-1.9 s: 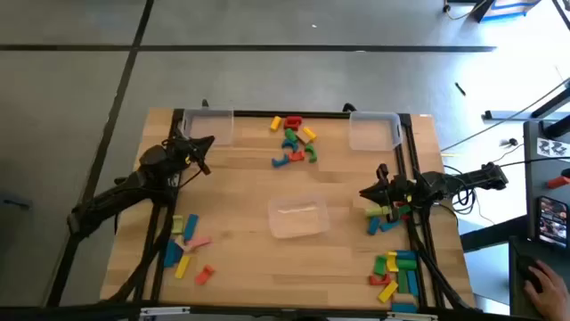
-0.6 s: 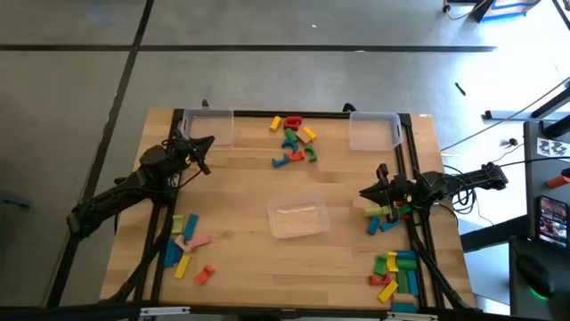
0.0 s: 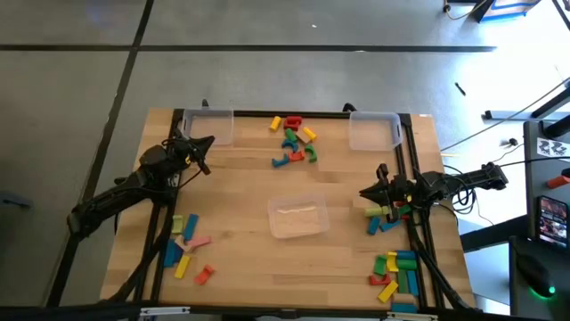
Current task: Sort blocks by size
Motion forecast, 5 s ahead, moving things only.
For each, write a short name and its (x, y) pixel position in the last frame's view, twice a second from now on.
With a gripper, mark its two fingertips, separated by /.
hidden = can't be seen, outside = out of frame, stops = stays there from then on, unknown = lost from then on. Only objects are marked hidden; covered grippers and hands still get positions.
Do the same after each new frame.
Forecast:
robot's left gripper: (213, 137)/(214, 138) (213, 137)/(214, 138) (213, 137)/(214, 138) (213, 136)/(214, 137) (211, 136)/(212, 137) (203, 133)/(204, 134) (215, 138)/(216, 139) (233, 151)/(233, 153) stops
robot's right gripper: (360, 194)/(360, 193) (360, 194)/(360, 193) (360, 194)/(360, 193) (361, 186)/(361, 184) (366, 164)/(367, 162) (367, 155)/(368, 153) (356, 168)/(356, 166) (363, 198)/(363, 196) (372, 206)/(374, 200) (371, 214)/(373, 199) (369, 219)/(371, 205)

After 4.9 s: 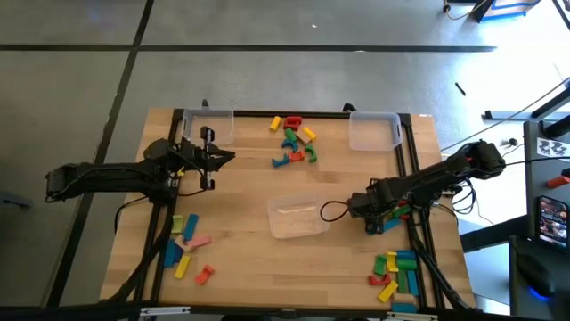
robot's right gripper: (369, 218)/(371, 204) (369, 218)/(370, 208) (363, 215)/(364, 208) (336, 207)/(336, 200) (309, 214)/(308, 206) (306, 211)/(305, 204) (305, 209)/(305, 200) (304, 208)/(304, 197) (327, 207)/(328, 195) (352, 220)/(353, 208) (377, 231)/(376, 219)

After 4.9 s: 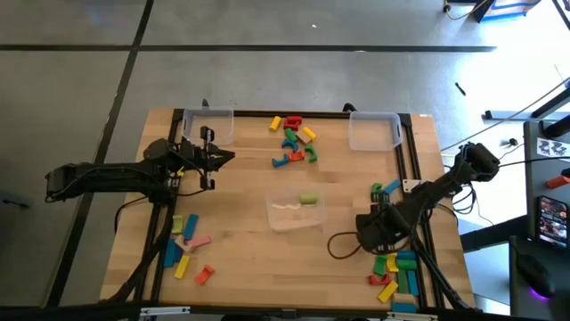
robot's right gripper: (376, 228)/(376, 217) (376, 233)/(374, 222) (373, 233)/(370, 225) (360, 231)/(358, 223) (334, 219)/(334, 210) (312, 206)/(313, 198) (304, 208)/(304, 201) (306, 210)/(306, 202) (307, 212)/(306, 201) (314, 222)/(313, 207) (335, 241)/(337, 225)

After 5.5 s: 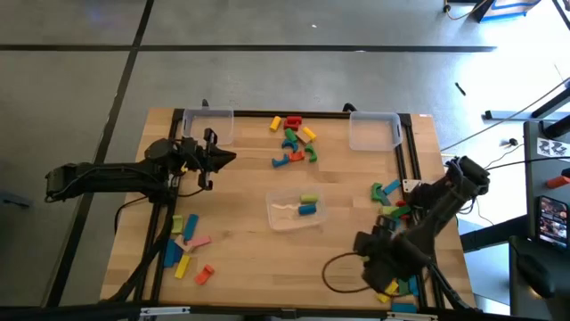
robot's right gripper: (368, 256)/(373, 241) (397, 270)/(400, 254) (402, 258)/(405, 244) (402, 256)/(404, 242) (402, 254)/(403, 245) (402, 247)/(403, 240) (371, 243)/(373, 236) (335, 232)/(336, 224) (307, 217)/(307, 208) (304, 216)/(304, 208) (310, 217)/(310, 210)

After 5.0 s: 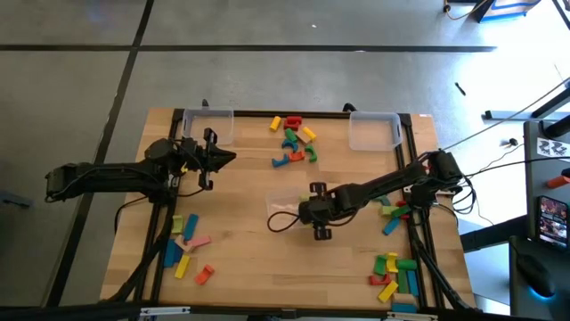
robot's right gripper: (310, 217)/(310, 210) (310, 221)/(310, 209) (309, 230)/(309, 217) (334, 254)/(334, 240) (364, 256)/(366, 243) (385, 255)/(391, 242) (404, 264)/(408, 252) (404, 267)/(406, 254) (402, 265)/(404, 253) stops

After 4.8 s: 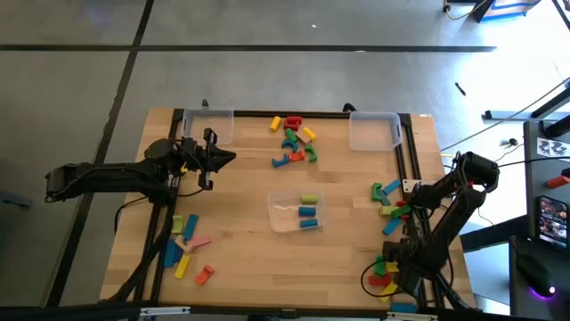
dark green cylinder block: hidden hidden hidden (326, 225) (305, 214) (295, 206) (290, 200) stops
robot's right gripper: (403, 260)/(404, 253) (395, 261)/(397, 254) (360, 248)/(362, 240) (328, 233)/(329, 224) (301, 217)/(301, 209) (288, 205)/(289, 197) (288, 203)/(289, 196) (288, 203)/(290, 191) (292, 215)/(293, 201) (315, 241)/(317, 226) (349, 255)/(353, 241)

